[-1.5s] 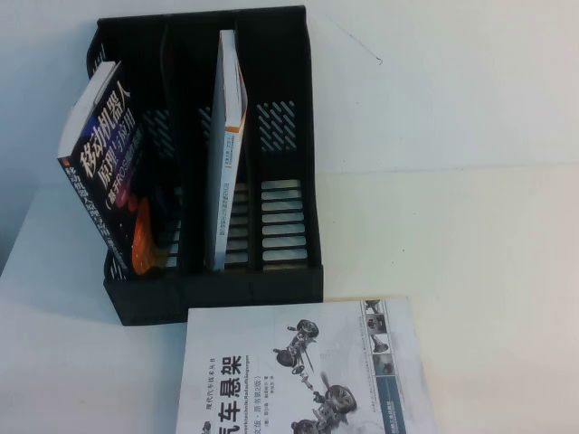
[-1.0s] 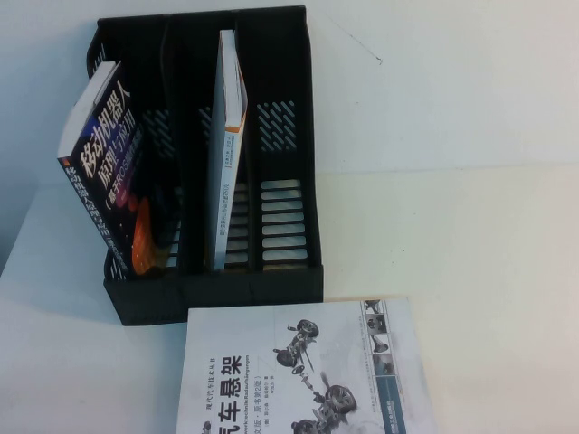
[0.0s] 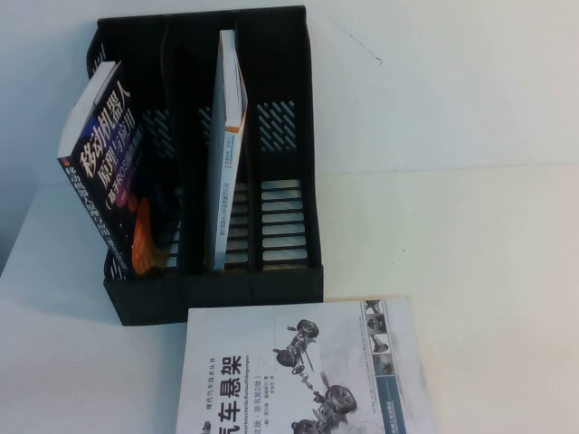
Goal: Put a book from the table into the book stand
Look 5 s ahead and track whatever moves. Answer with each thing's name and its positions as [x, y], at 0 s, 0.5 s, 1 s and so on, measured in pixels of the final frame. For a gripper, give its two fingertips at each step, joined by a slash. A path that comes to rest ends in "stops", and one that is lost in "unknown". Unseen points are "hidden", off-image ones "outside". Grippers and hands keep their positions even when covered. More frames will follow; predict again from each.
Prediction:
white book with car suspension picture: [304, 380] [304, 380] [304, 380] [304, 380] [304, 380] [287, 379] [259, 377] [251, 378] [249, 379] stops
robot's left gripper: outside outside outside [47, 377]/[47, 377] [148, 352]/[148, 352] [150, 350]/[165, 344] [148, 351]/[167, 342] [133, 300]/[141, 295] [150, 317]/[156, 313] [192, 347]/[210, 339] [155, 309]/[172, 299]
robot's right gripper: outside outside outside outside [529, 344]/[530, 344] [461, 399]/[461, 399] [399, 383]/[400, 383] [376, 374]/[376, 374] [516, 316]/[517, 316] outside outside

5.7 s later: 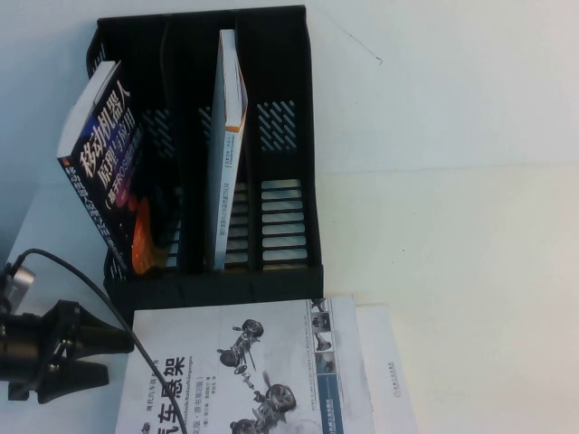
white book with car suspension picture: [246, 380] [249, 379] [258, 375] [238, 343] [186, 236] [134, 129] [97, 28] [152, 14] [241, 21] [266, 16] [214, 19]
robot's left gripper: [136, 361]/[157, 334] [172, 375]/[188, 347] [181, 369]/[186, 361] [163, 324]/[168, 317] [117, 208]/[123, 202] [37, 12]/[41, 0] outside outside outside outside outside
robot's right gripper: outside outside outside outside outside outside outside outside outside outside [441, 280]/[441, 280]

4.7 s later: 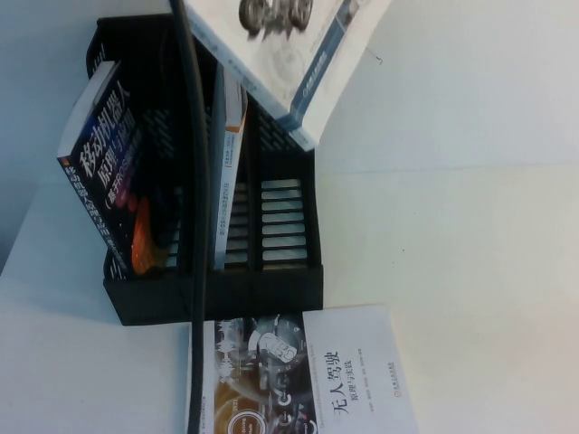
white book with car suspension picture: [276, 14] [172, 23] [210, 50] [196, 16] [167, 5] [170, 5] [168, 9] [191, 30] [217, 64] [234, 92] [263, 116]
pale book with orange trim: [226, 149] [226, 149] [242, 157] [234, 151] [233, 150] [183, 154] stops
robot's right gripper: outside [395, 250]/[395, 249] [384, 243]/[385, 243] [351, 175]/[352, 175] [287, 145]/[287, 145] [193, 166]/[194, 166] [232, 139]/[233, 139] [382, 128]/[382, 128] outside outside outside

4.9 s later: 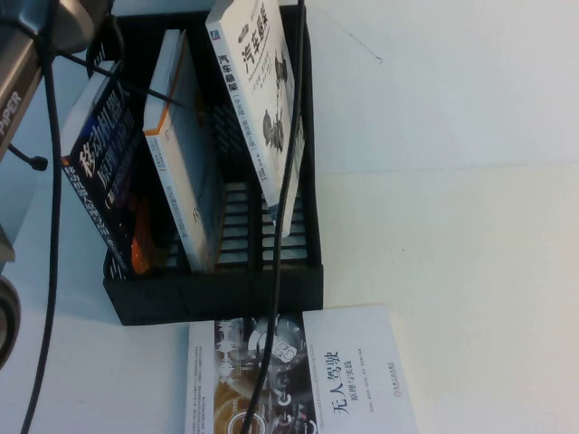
white book with car suspension picture: [261, 110] [271, 141] stops
robot's left gripper: outside outside outside outside [81, 165]/[81, 165] [77, 159]/[77, 159] [40, 160]/[40, 160] outside outside outside outside

